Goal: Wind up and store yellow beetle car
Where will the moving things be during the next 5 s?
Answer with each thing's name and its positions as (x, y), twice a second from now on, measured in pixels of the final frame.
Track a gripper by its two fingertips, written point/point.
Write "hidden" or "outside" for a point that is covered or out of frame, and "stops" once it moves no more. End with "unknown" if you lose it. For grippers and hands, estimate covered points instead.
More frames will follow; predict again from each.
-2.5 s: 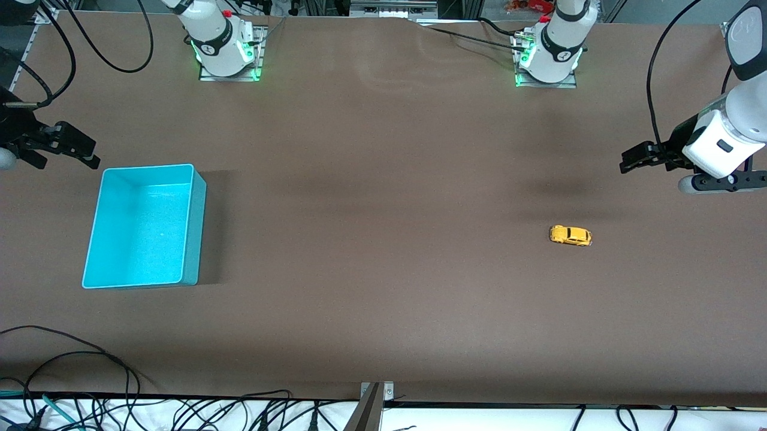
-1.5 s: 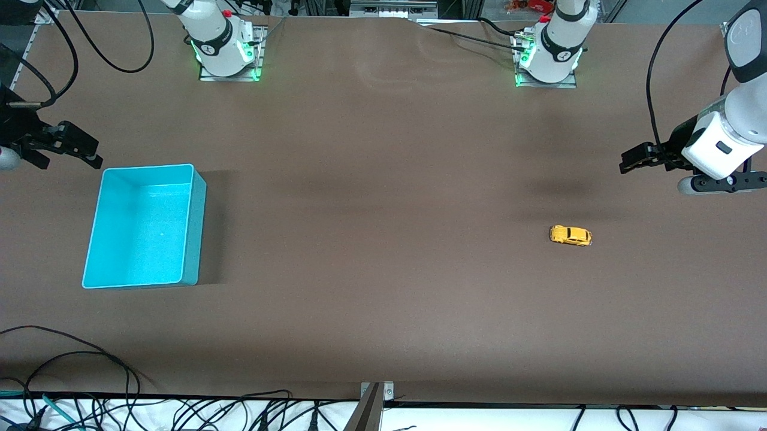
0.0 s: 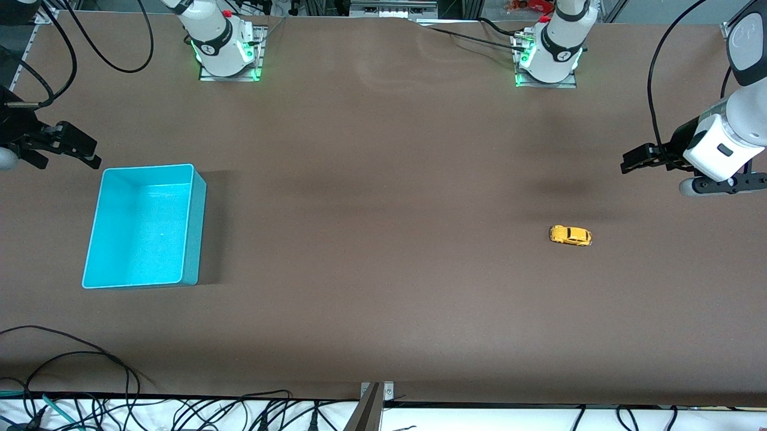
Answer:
yellow toy beetle car: (570, 236) (570, 236) (570, 236) (570, 236) (570, 236) (570, 236) (570, 236) (570, 236) (570, 236) (554, 236) (537, 236)
robot's left gripper: (624, 168)/(665, 165) (625, 168)/(665, 164) (620, 188)/(652, 167) (613, 231)/(620, 197) (603, 240)/(599, 207) (593, 242)/(587, 211) (582, 244)/(577, 213) (575, 246)/(572, 217) (572, 244)/(570, 224) (564, 250)/(563, 235) (532, 243)/(532, 228)

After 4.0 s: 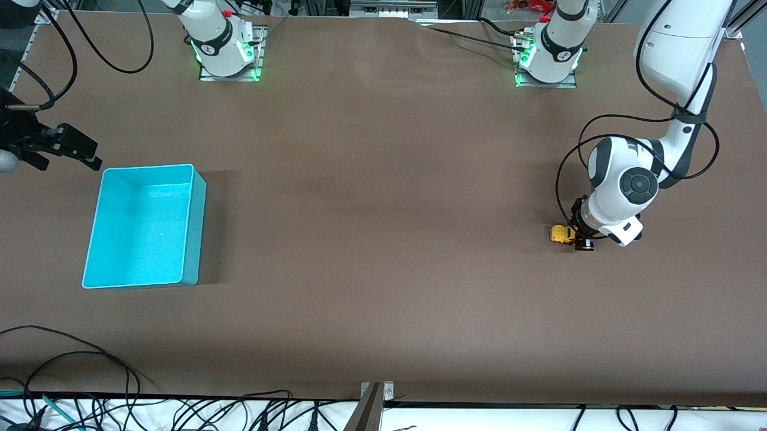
yellow toy beetle car: (570, 236) (554, 236) (537, 236) (532, 236) (545, 239) (561, 241) (573, 243) (583, 245) (588, 246) (593, 246) (578, 244)
robot's left gripper: (572, 244)/(570, 224) (564, 250)/(563, 235) (532, 243)/(532, 228) (531, 243)/(531, 228) (545, 245)/(545, 230) (561, 247)/(561, 233) (574, 250)/(573, 235) (583, 251)/(583, 237) (591, 253)/(591, 238) (594, 253)/(594, 239) (594, 263)/(593, 239)

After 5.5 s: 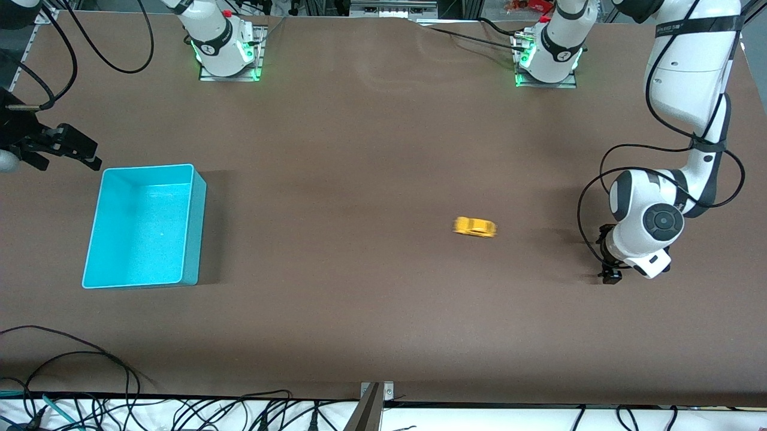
yellow toy beetle car: (475, 226) (314, 204) (256, 195) (230, 190) stops
robot's left gripper: (600, 274)/(598, 244) (614, 272)/(613, 239) (617, 250)/(630, 218) (619, 234)/(646, 208) (633, 206)/(671, 189) (639, 186)/(682, 181) (632, 187)/(673, 187) stops
robot's right gripper: (47, 165)/(96, 166) (47, 165)/(96, 166) (47, 165)/(97, 166) (47, 165)/(97, 166) (47, 165)/(97, 166) (47, 165)/(97, 167) (65, 175)/(112, 176) (124, 204)/(166, 200) (166, 207)/(206, 200) (185, 215)/(223, 202) (196, 231)/(226, 206)

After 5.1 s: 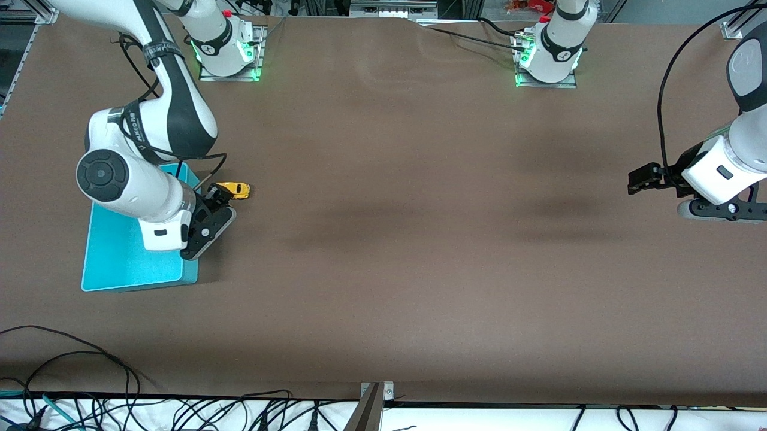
yellow toy beetle car: (230, 190) (230, 190) (230, 190) (230, 190) (230, 190) (230, 191) (233, 195) (235, 198) (223, 192) (191, 196) (154, 203)
robot's right gripper: (197, 233)/(225, 206) (204, 225)/(222, 194) (219, 199)/(229, 168) (224, 192)/(229, 162) (220, 199)/(223, 170) (225, 204)/(228, 176) (228, 201)/(229, 187) (233, 203)/(233, 188) (220, 199)/(220, 182) (192, 197)/(190, 179) (155, 209)/(151, 192)

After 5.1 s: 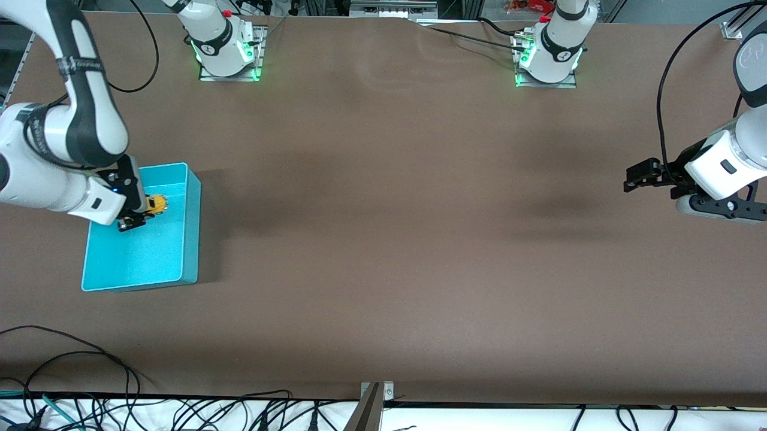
robot's left gripper: (627, 187)/(670, 194) (627, 187)/(671, 194) (627, 187)/(671, 194) (627, 187)/(670, 194) (627, 187)/(670, 194) (627, 187)/(670, 194) (627, 187)/(671, 194) (627, 186)/(670, 193) (637, 181)/(685, 188) (636, 175)/(687, 184) (635, 173)/(685, 182)
robot's right gripper: (148, 212)/(144, 194) (145, 213)/(140, 198) (147, 207)/(142, 191) (147, 205)/(142, 189) (144, 205)/(134, 174) (127, 208)/(124, 174) (128, 213)/(143, 179) (134, 200)/(166, 178) (126, 175)/(165, 161) (103, 149)/(147, 139) (102, 158)/(148, 151)

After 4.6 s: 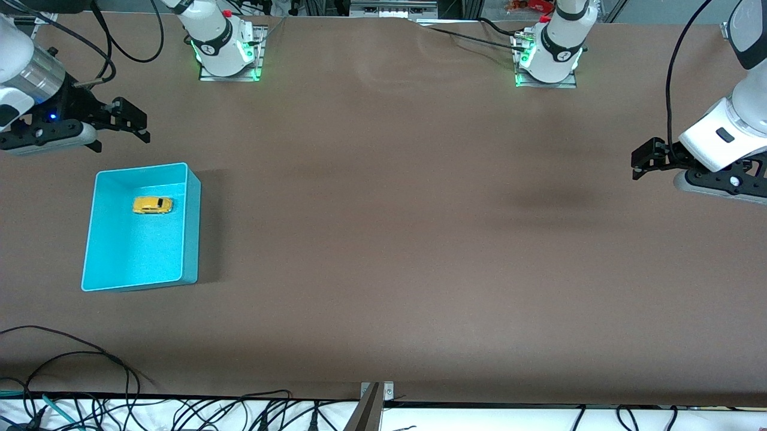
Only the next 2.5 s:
robot's right gripper: (100, 147)/(145, 139) (99, 164)/(145, 157) (83, 157)/(131, 150) (75, 140)/(124, 134) (73, 140)/(123, 134) (66, 139)/(116, 134)

